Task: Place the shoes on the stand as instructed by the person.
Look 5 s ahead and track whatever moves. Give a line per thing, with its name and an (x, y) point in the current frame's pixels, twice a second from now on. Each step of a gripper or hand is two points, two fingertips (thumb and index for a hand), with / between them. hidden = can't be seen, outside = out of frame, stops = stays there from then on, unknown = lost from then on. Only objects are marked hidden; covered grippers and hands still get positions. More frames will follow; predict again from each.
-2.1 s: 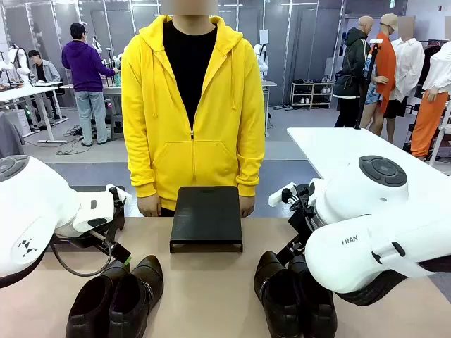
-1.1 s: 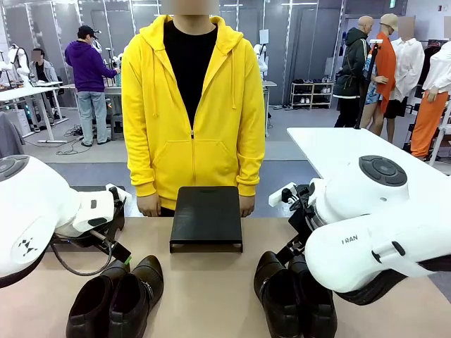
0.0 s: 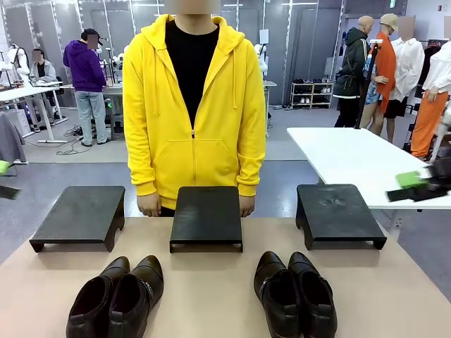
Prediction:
hand on the left: (160, 213)/(155, 217) (161, 213)/(156, 217) (168, 211)/(164, 216) (173, 209)/(169, 215) (163, 201)/(156, 209) (144, 188)/(131, 200) (126, 176)/(107, 191) (124, 171)/(104, 185) (127, 168)/(106, 180) (128, 166)/(107, 178) (129, 165)/(109, 177)
hand on the right: (240, 213)/(244, 217) (241, 213)/(245, 217) (243, 212)/(246, 217) (246, 211)/(249, 216) (246, 211)/(248, 216) (243, 210)/(245, 215) (239, 210)/(242, 214) (242, 211)/(245, 215) (245, 212)/(248, 217) (247, 215)/(250, 220) (252, 215)/(255, 220)
robot's left gripper: outside/(12, 194) outside outside outside outside outside outside outside outside (61, 206)/(24, 208) (99, 249)/(56, 250)
robot's right gripper: (391, 199)/(400, 182) outside outside stops

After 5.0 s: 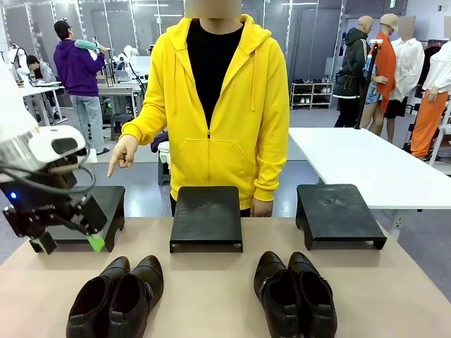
pair of black dress shoes: (115, 300) (115, 300) (115, 300) (115, 300) (115, 300) (115, 300) (113, 300) (87, 284) (64, 260) (59, 256) (58, 253)
hand on the left: (129, 165)/(109, 177) (130, 164)/(111, 177) (130, 164)/(111, 176) (130, 164)/(111, 177) (130, 164)/(110, 177) (129, 165)/(109, 177) (129, 165)/(109, 177) (129, 164)/(109, 177) (130, 162)/(110, 174) (131, 158)/(111, 169) (132, 155)/(111, 167)
robot's left gripper: (99, 249)/(56, 250) (108, 279)/(66, 279) (126, 288)/(86, 289) (133, 297)/(94, 298) (122, 313)/(104, 314) (111, 314)/(109, 314) (110, 314)/(107, 314) (90, 297)/(86, 297) (60, 264)/(56, 264) (55, 263)/(51, 263) (55, 265)/(51, 265)

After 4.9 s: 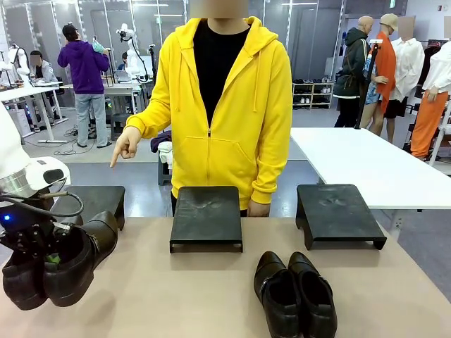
pair of black dress shoes: (58, 260) (61, 223) (68, 204) (70, 197) (78, 202) (79, 204) stops
hand on the left: (132, 156)/(111, 168) (133, 155)/(112, 166) (132, 153)/(111, 164) (129, 149)/(108, 159) (128, 149)/(106, 158) (129, 150)/(107, 161) (131, 153)/(110, 164) (133, 155)/(114, 167) (145, 166)/(133, 177) (167, 196)/(163, 201) (171, 209)/(168, 214)
robot's left gripper: (55, 265)/(51, 266) (57, 230)/(54, 230) (62, 213)/(60, 212) (65, 204)/(63, 204) (73, 207)/(71, 207) (74, 210)/(72, 210) (84, 207)/(58, 206) (84, 204)/(55, 203) stops

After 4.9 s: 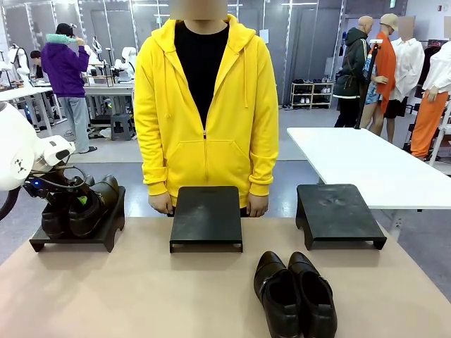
hand on the left: (171, 209)/(168, 214) (172, 210)/(168, 215) (172, 211)/(168, 215) (173, 212)/(168, 216) (177, 205)/(174, 210) (164, 173)/(159, 180) (169, 154)/(165, 167) (189, 164)/(186, 181) (189, 164)/(185, 180) (193, 163)/(187, 179) (196, 162)/(188, 178)
hand on the right: (248, 212)/(252, 217) (249, 212)/(252, 217) (249, 211)/(253, 217) (249, 211)/(253, 217) (259, 212)/(263, 217) (256, 211)/(259, 216) (245, 208)/(248, 213) (242, 208)/(245, 213) (241, 210)/(243, 215) (249, 209)/(251, 215) (258, 209)/(260, 214)
robot's left gripper: (84, 202)/(54, 201) (70, 191)/(39, 193) (19, 184)/outside outside outside stops
robot's right gripper: outside outside outside outside outside outside outside outside outside outside (364, 224)/(340, 224)

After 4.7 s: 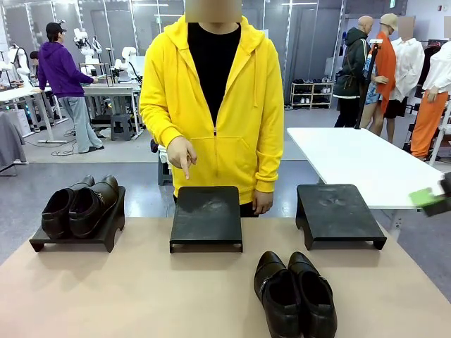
hand on the right: (254, 208)/(256, 214) (260, 209)/(262, 214) (266, 209)/(268, 215) (256, 209)/(259, 214) (248, 208)/(251, 214) stops
robot's right gripper: (418, 213)/(405, 202) (343, 233)/(314, 238) (333, 247)/(297, 253) (329, 266)/(293, 270) (317, 279)/(282, 285) (315, 286)/(281, 293) (315, 285)/(281, 293) (319, 292)/(284, 298) (309, 303)/(287, 307) (301, 307)/(288, 309) (299, 306)/(296, 306)

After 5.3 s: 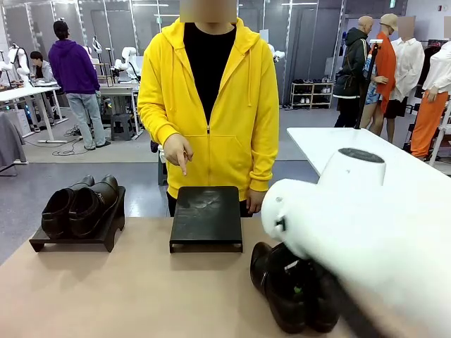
pair of black dress shoes: (295, 287) (294, 272) (294, 258) (283, 242) (240, 192) (223, 182) (211, 188) (205, 195) (207, 201) stops
hand on the left: (191, 160)/(185, 175) (190, 159)/(185, 175) (190, 159)/(184, 174) (188, 158)/(182, 173) (187, 157)/(180, 173) (186, 156)/(180, 172) (185, 156)/(179, 172) (184, 156)/(179, 171) (183, 157)/(179, 172) (183, 159)/(179, 174) (177, 171)/(174, 181)
robot's right gripper: (301, 294)/(299, 294) (298, 256)/(296, 256) (298, 260)/(296, 260) (294, 254)/(291, 254) (240, 196)/(238, 196) (223, 188)/(221, 188) (205, 195)/(202, 195) (202, 200)/(200, 200) (205, 206)/(202, 206) (211, 207)/(198, 207) (215, 202)/(196, 202)

